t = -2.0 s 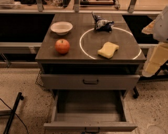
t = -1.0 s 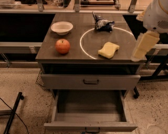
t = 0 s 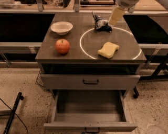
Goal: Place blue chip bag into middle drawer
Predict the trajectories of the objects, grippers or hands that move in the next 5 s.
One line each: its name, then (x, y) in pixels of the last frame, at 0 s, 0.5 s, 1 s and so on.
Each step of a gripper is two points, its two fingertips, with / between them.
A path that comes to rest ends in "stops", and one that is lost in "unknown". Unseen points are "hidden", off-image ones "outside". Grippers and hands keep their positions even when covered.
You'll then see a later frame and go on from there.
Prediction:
blue chip bag: (103, 24) (103, 24) (103, 24) (103, 24) (103, 24) (101, 23) (96, 23) (89, 21) (89, 18) (91, 16) (99, 18)
robot gripper with yellow fingers: (110, 26)/(116, 3) (106, 25)/(112, 4) (95, 25)/(103, 7) (90, 25)/(98, 10) (86, 27)/(96, 14) (84, 28)/(94, 17) (85, 27)/(93, 19) (85, 24)/(87, 21) (87, 19)/(88, 16) (91, 16)/(92, 14) (98, 19)/(99, 16)

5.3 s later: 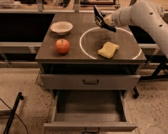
blue chip bag: (104, 20) (113, 16) (125, 17) (134, 20) (135, 23) (141, 27) (152, 33) (158, 42) (157, 56) (157, 71) (147, 83)
robot gripper with yellow fingers: (104, 20)/(105, 18) (114, 16)/(115, 13) (126, 17)/(127, 14) (135, 20)/(137, 16) (137, 22)/(139, 19) (144, 26)/(145, 23) (157, 33)/(158, 30) (165, 44)/(166, 40) (166, 60)/(167, 55) (167, 76)/(167, 71) (157, 89)/(157, 83)

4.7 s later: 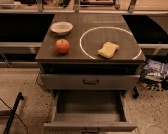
blue chip bag: (157, 75) (143, 88) (132, 99) (123, 107) (115, 106) (106, 104) (98, 100) (96, 103) (91, 110) (89, 113) (88, 111)
robot gripper with yellow fingers: (167, 81)/(167, 76) (152, 93)/(152, 87) (141, 106)/(140, 100) (131, 115)/(130, 108) (122, 113)/(121, 107) (112, 110)/(111, 105) (102, 105)/(102, 101) (100, 107)/(99, 103) (95, 112)/(95, 109) (93, 115)/(93, 111) (92, 113)/(92, 110)

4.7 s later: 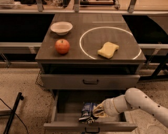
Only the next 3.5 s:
blue chip bag: (89, 113) (88, 110) (87, 110) (86, 110) (85, 110) (87, 113) stops
robot gripper with yellow fingers: (93, 115)/(93, 111) (92, 113)/(91, 110) (90, 112)/(90, 108) (89, 110)/(89, 106) (88, 109)/(88, 105) (94, 118)/(89, 95) (102, 121)/(96, 91) (109, 123)/(104, 91)

